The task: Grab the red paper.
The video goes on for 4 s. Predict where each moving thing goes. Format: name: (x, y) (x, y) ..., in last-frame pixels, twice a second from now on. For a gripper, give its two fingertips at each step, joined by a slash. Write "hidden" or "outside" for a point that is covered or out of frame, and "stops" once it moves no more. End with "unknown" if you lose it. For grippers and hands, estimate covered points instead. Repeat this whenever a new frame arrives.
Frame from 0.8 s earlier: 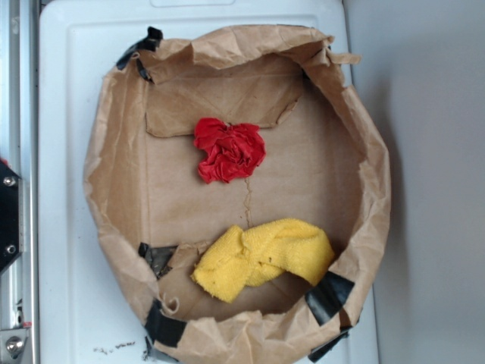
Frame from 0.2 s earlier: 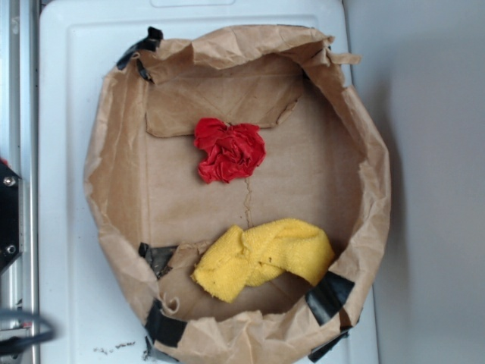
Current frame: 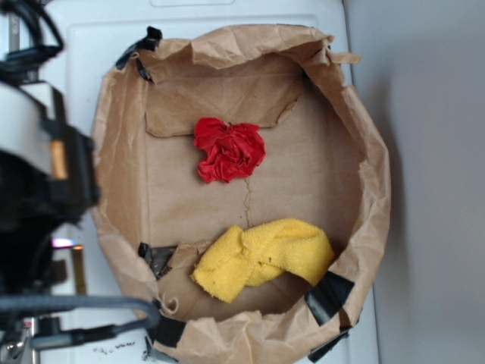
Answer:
crumpled red paper: (230, 150) (230, 150) (230, 150) hidden hidden (230, 150) (230, 152) (197, 147) (179, 138)
black robot gripper: (34, 246)/(34, 155) (181, 218)/(181, 127) (212, 212)/(212, 121) (218, 208)/(218, 117) (232, 197)/(232, 115) (244, 187)/(244, 118) (237, 171)/(237, 140) (202, 164)/(202, 136) (184, 152)/(184, 125)

